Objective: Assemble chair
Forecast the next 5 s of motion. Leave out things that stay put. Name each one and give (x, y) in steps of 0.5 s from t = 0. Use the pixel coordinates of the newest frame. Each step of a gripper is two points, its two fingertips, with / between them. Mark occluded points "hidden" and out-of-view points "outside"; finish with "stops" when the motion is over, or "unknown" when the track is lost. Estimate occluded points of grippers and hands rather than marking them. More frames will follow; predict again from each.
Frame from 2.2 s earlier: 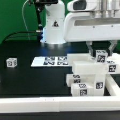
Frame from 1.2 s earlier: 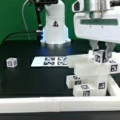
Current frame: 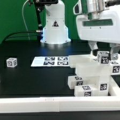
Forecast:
white tagged cube nut: (103, 58) (104, 58) (104, 58) (105, 58) (106, 58) (107, 58) stops
white chair assembly: (98, 73) (98, 73) (99, 73) (100, 73) (101, 74) stops
gripper: (97, 55)/(112, 59) (94, 56)/(117, 57) (97, 57)/(112, 58) (102, 57)/(111, 58) (105, 58)/(110, 59) (109, 57)/(110, 60) (109, 57)/(110, 60) (95, 48)/(99, 51) (90, 48)/(95, 50) (66, 48)/(77, 49) (63, 49)/(78, 49)

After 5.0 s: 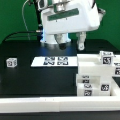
gripper: (63, 49)/(78, 49) (34, 46)/(47, 45) (32, 47)/(46, 47) (24, 54)/(46, 52) (21, 55)/(41, 52) (14, 54)/(31, 50) (6, 57)/(19, 51) (6, 57)/(19, 51) (7, 61)/(16, 55) (5, 66)/(14, 59) (7, 64)/(11, 61)

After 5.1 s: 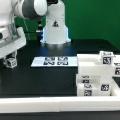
white tagged cube nut: (12, 63) (15, 63) (17, 64) (19, 64) (19, 65) (19, 65) (19, 65) (20, 65) (20, 64) (22, 64) (23, 58)
gripper: (7, 64)/(12, 61) (15, 63)/(22, 62) (13, 63)/(20, 63) (15, 63)/(23, 63) (14, 65)/(30, 63) (7, 66)/(24, 64) (9, 66)/(26, 64) (10, 65)/(26, 64) (12, 63)/(27, 63) (17, 62)/(24, 62) (21, 52)/(29, 51)

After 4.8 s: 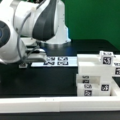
white tagged cube nut: (23, 63) (23, 49) (33, 47) (46, 34) (65, 35) (87, 35) (104, 34) (104, 36) (104, 40) (103, 43) (102, 47)
gripper: (19, 60)/(26, 60) (19, 47)/(27, 47) (34, 41)/(42, 40) (44, 28)/(53, 28) (72, 29)/(81, 28) (82, 32)/(92, 31) (98, 32)/(108, 31) (100, 34)/(110, 33) (97, 40)/(106, 39) (97, 43)/(106, 42) (97, 44)/(106, 43)

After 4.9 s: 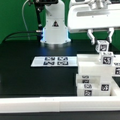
white tagged cube nut: (107, 58) (108, 59) (108, 59) (108, 59) (108, 59) (108, 59) (109, 59) (109, 59) (104, 59) (94, 60) (89, 60)
white tagged cube nut: (102, 46) (102, 48) (101, 49) (101, 49) (100, 49) (100, 49) (102, 49) (102, 49) (100, 49) (94, 50) (92, 50)
white chair assembly: (102, 73) (102, 74) (102, 74) (102, 74) (102, 74) (102, 74) (103, 73) (103, 73) (100, 73) (93, 74) (89, 74)
gripper: (97, 43)/(106, 43) (97, 45)/(106, 45) (97, 46)/(106, 45) (94, 45)/(115, 44) (91, 43)/(112, 41) (90, 46)/(112, 45) (95, 49)/(109, 49) (98, 49)/(107, 49) (96, 49)/(105, 50) (88, 49)/(95, 50) (85, 49)/(98, 52)

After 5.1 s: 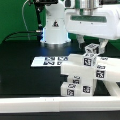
white tagged cube nut: (89, 60) (89, 60) (89, 60) (89, 60) (91, 60) (88, 61) (87, 61) stops
white tagged cube nut: (92, 50) (92, 50) (92, 50) (94, 50) (94, 50) (90, 50) (88, 51) (88, 51) (88, 51) stops
white chair assembly: (89, 74) (89, 74) (89, 74) (89, 74) (90, 74) (88, 75) (87, 76) stops
gripper: (84, 49)/(99, 52) (82, 48)/(104, 49) (84, 50)/(105, 48) (89, 50)/(102, 49) (90, 50)/(99, 50) (88, 50)/(96, 51) (89, 50)/(95, 52) (86, 50)/(96, 53) (75, 48)/(96, 49) (77, 49)/(99, 49) (82, 50)/(95, 49)

